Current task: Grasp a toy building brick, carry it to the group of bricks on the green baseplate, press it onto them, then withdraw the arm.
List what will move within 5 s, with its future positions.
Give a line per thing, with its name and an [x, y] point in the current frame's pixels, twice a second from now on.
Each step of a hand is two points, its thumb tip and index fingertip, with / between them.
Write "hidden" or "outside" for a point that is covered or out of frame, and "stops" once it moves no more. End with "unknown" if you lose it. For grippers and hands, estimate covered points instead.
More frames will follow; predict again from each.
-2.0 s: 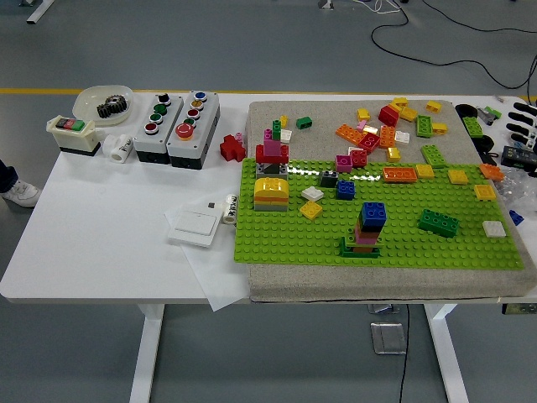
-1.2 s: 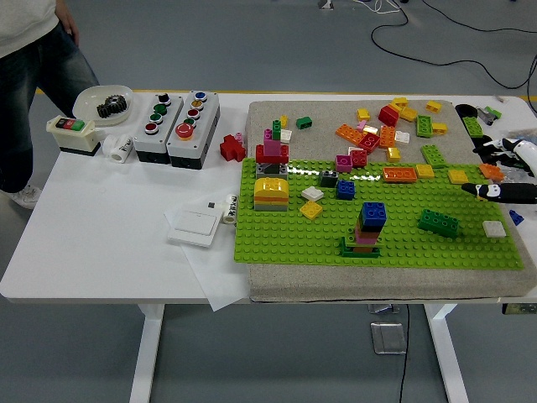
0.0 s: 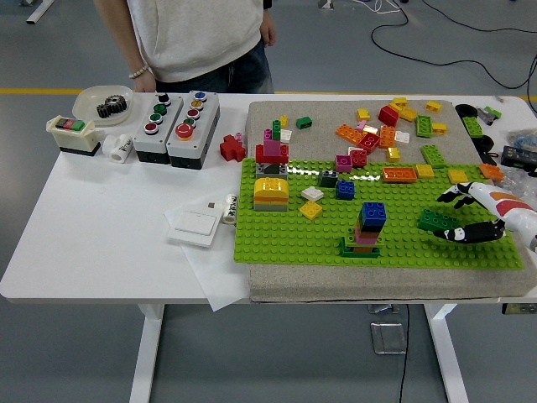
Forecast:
white and black robot hand: [434, 233]/[436, 200] [427, 237]/[430, 204] [424, 238]/[426, 207] [423, 234]/[429, 211] [424, 231]/[430, 212] [427, 226]/[432, 211] [427, 222]/[431, 208] [429, 244]/[425, 194] [427, 244]/[428, 200] [425, 242]/[432, 211] [426, 238]/[435, 214]
human hand on the left: [153, 94]/[147, 97] [200, 82]/[204, 83] [200, 77]/[206, 81] outside outside outside outside outside outside outside outside
human hand on the right: [267, 43]/[270, 45] [324, 86]/[329, 88] [330, 82]/[330, 86] outside outside outside outside outside outside outside outside

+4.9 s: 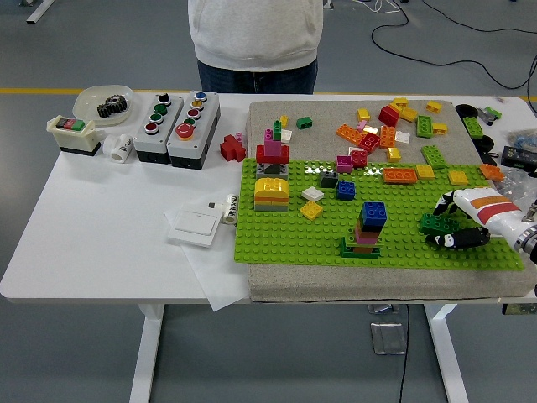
dark green 2x4 brick: [440, 226] [439, 227] [433, 216] [431, 198] [431, 181] [415, 193] [399, 205] [392, 204] [388, 202] [384, 203] [379, 206]
white and black robot hand: [425, 239]/[435, 214] [426, 233]/[434, 213] [424, 219]/[434, 198] [424, 202]/[435, 180] [422, 186]/[434, 161] [407, 200]/[416, 173] [391, 215]/[396, 186] [385, 214]/[388, 185] [380, 214]/[384, 183] [376, 216]/[379, 186] [368, 218]/[371, 190]

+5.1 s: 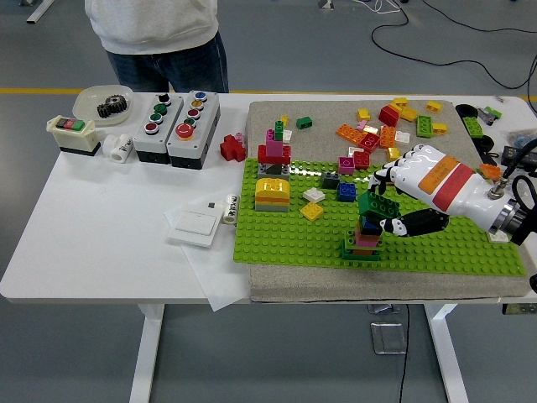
white and black robot hand: [367, 218]/[369, 191] [359, 221]/[360, 193] [359, 222]/[360, 194] [362, 220]/[363, 193] [363, 221]/[364, 194] [365, 220]/[366, 193] [365, 221]/[366, 193] [367, 220]/[364, 193] [366, 221]/[363, 194] [364, 223]/[360, 195] [364, 225]/[350, 180]

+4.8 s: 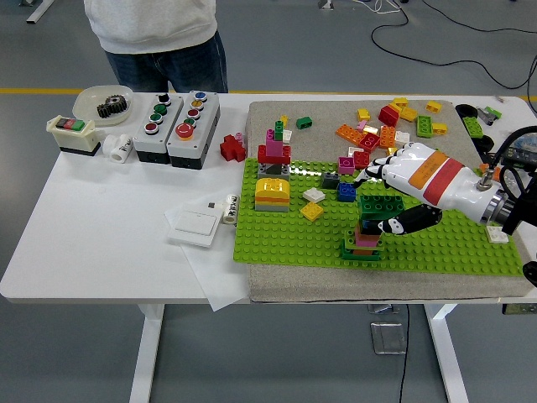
white and black robot hand: [365, 223]/[354, 186] [362, 227]/[344, 170] [366, 217]/[359, 174] [362, 228]/[365, 192] [361, 231]/[368, 200] [361, 231]/[371, 203] [361, 231]/[372, 204] [361, 231]/[372, 206] [361, 231]/[371, 207] [360, 232]/[368, 209] [360, 232]/[368, 210]

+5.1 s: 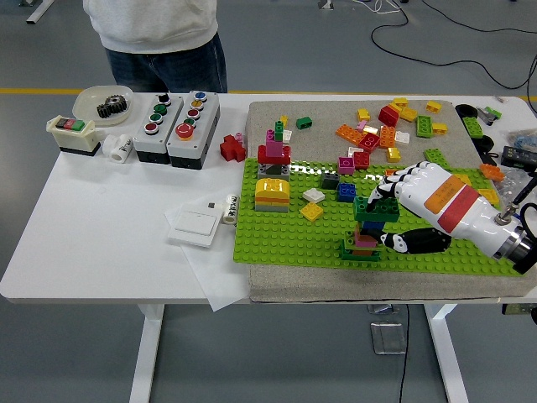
white and black robot hand: [360, 232]/[368, 210] [360, 232]/[367, 210] [360, 232]/[366, 210] [361, 231]/[363, 208] [362, 231]/[364, 213] [361, 231]/[363, 216] [361, 231]/[363, 215] [361, 231]/[364, 210] [360, 231]/[366, 209] [359, 232]/[366, 212] [367, 221]/[364, 201]

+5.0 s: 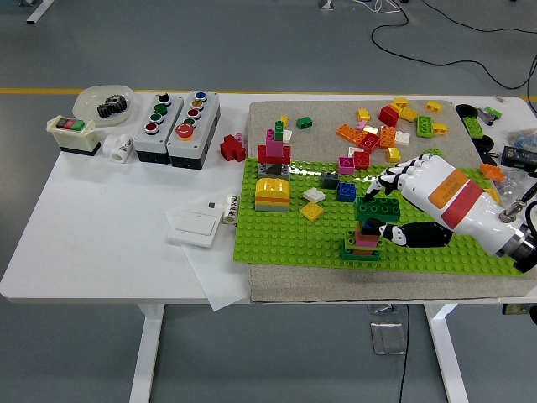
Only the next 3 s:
white and black robot hand: [367, 221]/[364, 201] [383, 175]/[385, 157] [450, 92]/[456, 60] [504, 94]/[514, 65] [506, 98]/[514, 85] [502, 121]/[502, 107] [504, 122]/[504, 107]

